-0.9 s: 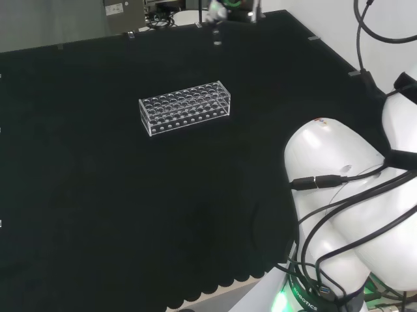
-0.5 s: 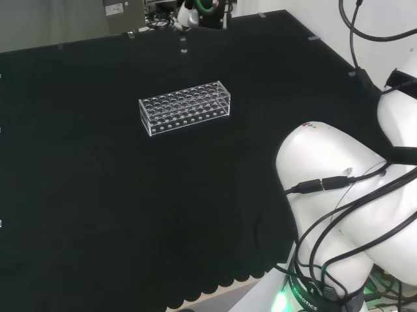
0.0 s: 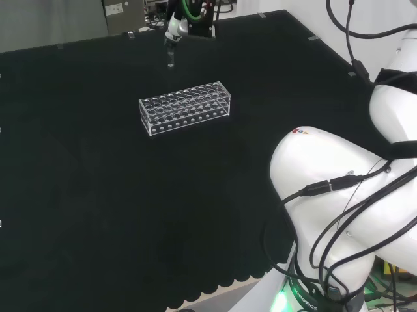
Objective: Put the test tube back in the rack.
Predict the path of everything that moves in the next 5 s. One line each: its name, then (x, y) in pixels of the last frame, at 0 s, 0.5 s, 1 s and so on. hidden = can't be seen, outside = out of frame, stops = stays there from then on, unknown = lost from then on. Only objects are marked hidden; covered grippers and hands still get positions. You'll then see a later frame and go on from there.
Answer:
clear test tube: (170, 54) (169, 66) (166, 70) (163, 75) (160, 79) (159, 83) (161, 85) (162, 89) (162, 93) (163, 99) (163, 103)
robot's hand: (174, 39) (172, 52) (169, 55) (165, 58) (162, 65) (160, 68) (163, 69) (164, 74) (163, 77) (165, 84) (164, 90)

